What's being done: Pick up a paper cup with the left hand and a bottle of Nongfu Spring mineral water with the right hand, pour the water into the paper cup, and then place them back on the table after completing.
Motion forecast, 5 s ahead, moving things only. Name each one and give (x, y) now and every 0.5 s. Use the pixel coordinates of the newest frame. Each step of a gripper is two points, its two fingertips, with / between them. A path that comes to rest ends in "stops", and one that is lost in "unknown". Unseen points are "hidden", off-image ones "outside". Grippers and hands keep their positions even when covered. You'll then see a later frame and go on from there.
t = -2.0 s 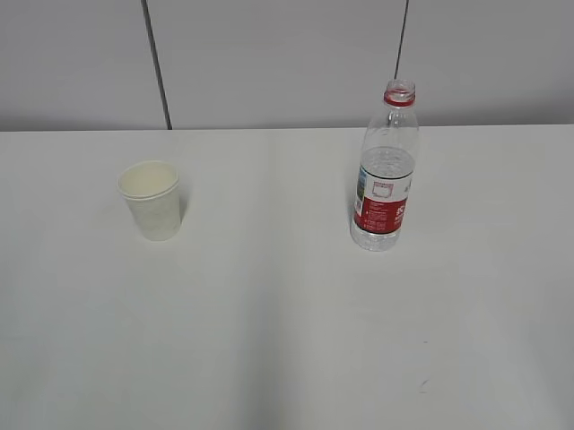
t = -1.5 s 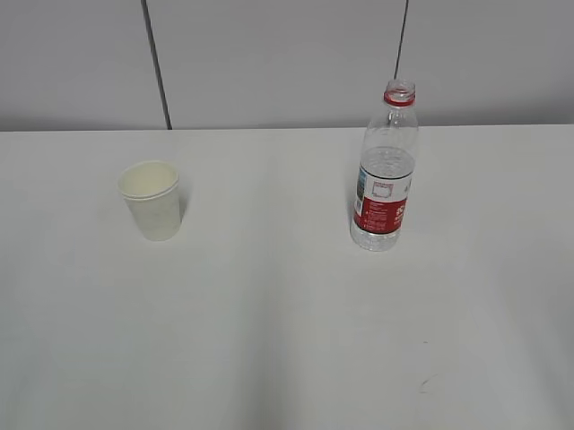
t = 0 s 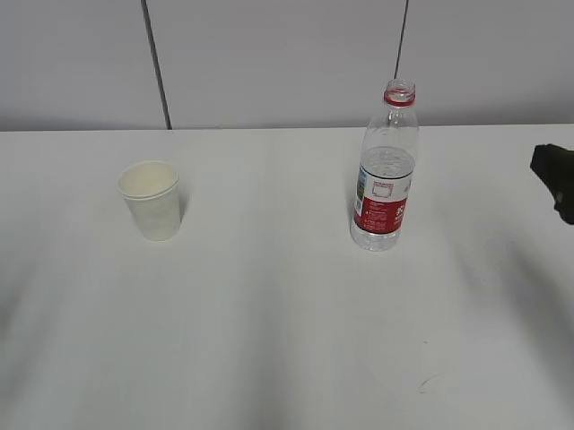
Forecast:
robot's left gripper: outside outside outside/(10, 183) (28, 191)/(49, 199) (53, 224)/(89, 236) (85, 232)/(122, 244) (132, 225)/(167, 235) (143, 203)/(178, 209) (143, 196)/(179, 201) (151, 189)/(180, 193) (176, 194)/(199, 202)
robot's right gripper: (543, 156)/outside (534, 156)/outside (536, 147)/outside (536, 145)/outside (542, 124)/outside (545, 114)/outside (546, 112)/outside (546, 112)/outside (546, 112)/outside (546, 112)/outside (541, 118)/outside

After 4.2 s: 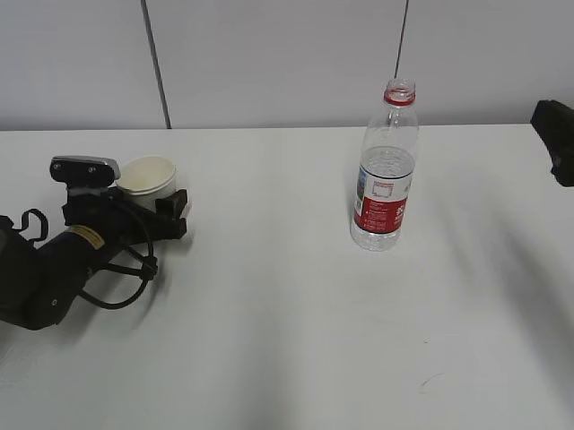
white paper cup: (150, 195) (154, 194) (163, 196) (172, 199) (179, 201) stops
clear water bottle with red label: (386, 170) (386, 170) (386, 170) (386, 170) (386, 170) (386, 170) (386, 170) (372, 164) (369, 162) stops
robot's left gripper: (145, 190)/(180, 195) (158, 189)/(183, 194) (184, 196)/(207, 206) stops
robot's right gripper: (546, 112)/outside (546, 112)/outside (508, 146)/(564, 137) (436, 184)/(482, 169) (424, 191)/(468, 177) (413, 192)/(458, 179) (388, 192)/(428, 180) (353, 187)/(389, 175) (350, 182)/(380, 173) (344, 190)/(381, 179) (331, 184)/(367, 171)

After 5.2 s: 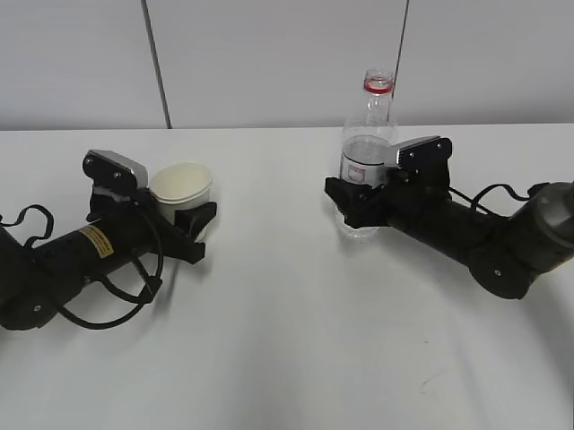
white paper cup: (183, 204) (216, 221) (269, 245) (281, 248) stops
clear water bottle with red label: (365, 159) (363, 157) (355, 156) (350, 167) (348, 172) (348, 171) (348, 165) (348, 164) (348, 162) stops
robot's left gripper: (190, 197)/(212, 208) (219, 211)/(238, 226) (277, 238)/(296, 258) (291, 242)/(311, 262) stops
robot's right gripper: (333, 183)/(363, 172) (336, 181)/(360, 172) (338, 187)/(360, 165) (339, 185)/(355, 155) (343, 184)/(353, 151) (352, 174)/(361, 141) (357, 163)/(365, 130) (362, 160)/(369, 128) (364, 152)/(369, 120) stops

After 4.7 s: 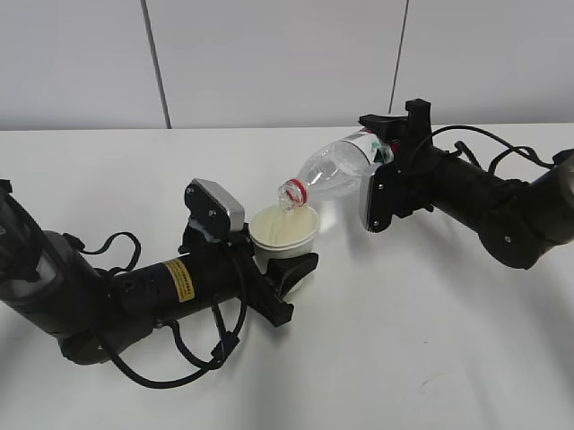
white paper cup: (283, 250) (283, 250) (283, 250) (283, 249) (282, 249) (277, 244) (273, 240) (267, 236) (245, 223) (210, 206) (174, 190)
clear water bottle with red label: (348, 161) (349, 157) (350, 155) (350, 155) (350, 155) (358, 150) (374, 137) (393, 128) (401, 130) (404, 133) (407, 135)
robot's left gripper: (290, 241)/(310, 260) (290, 241)/(310, 261) (290, 242)/(310, 261) (290, 242)/(310, 261) (288, 241)/(308, 260) (284, 237)/(305, 255) (278, 233)/(300, 248) (273, 229)/(296, 244) (260, 221)/(283, 232) (203, 199)/(227, 206) (171, 184)/(195, 190)
robot's right gripper: (366, 151)/(370, 119) (369, 143)/(373, 112) (370, 142)/(374, 110) (370, 140)/(375, 108) (370, 142)/(375, 110) (370, 152)/(380, 120) (374, 147)/(397, 119) (372, 145)/(401, 130) (374, 163)/(403, 152) stops

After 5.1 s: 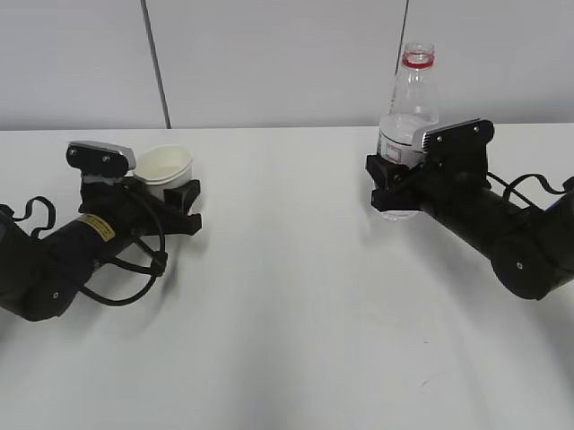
clear water bottle with red label: (407, 136) (408, 135) (408, 134) (408, 134) (408, 134) (408, 136) (406, 144) (404, 155) (404, 160) (402, 162) (398, 165)
robot's left gripper: (171, 179)/(196, 185) (172, 187)/(197, 193) (167, 186)/(201, 194) (159, 178)/(195, 185) (152, 180)/(190, 188) (136, 187)/(176, 195) (129, 189)/(169, 198) stops
robot's right gripper: (375, 161)/(404, 152) (375, 160)/(404, 152) (375, 160)/(404, 152) (375, 160)/(404, 152) (375, 160)/(404, 151) (375, 160)/(404, 151) (374, 165)/(403, 157) (372, 178)/(400, 170) (371, 182)/(400, 174) (367, 184)/(398, 175) (362, 195)/(401, 184)

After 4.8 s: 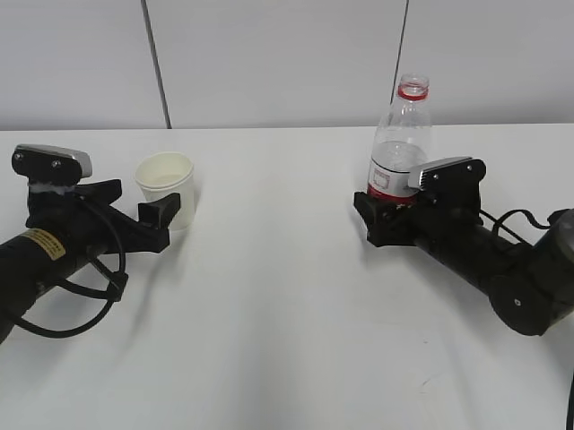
robot's left gripper: (132, 190)/(172, 199) (132, 190)/(172, 199) (131, 188)/(171, 198) (125, 188)/(166, 199) (88, 199)/(133, 209) (31, 254)/(78, 257) outside/(3, 311) outside outside outside outside
robot's right gripper: (360, 198)/(398, 187) (370, 192)/(411, 181) (390, 196)/(434, 183) (416, 196)/(463, 183) (450, 214)/(496, 203) (520, 241)/outside outside outside outside outside outside

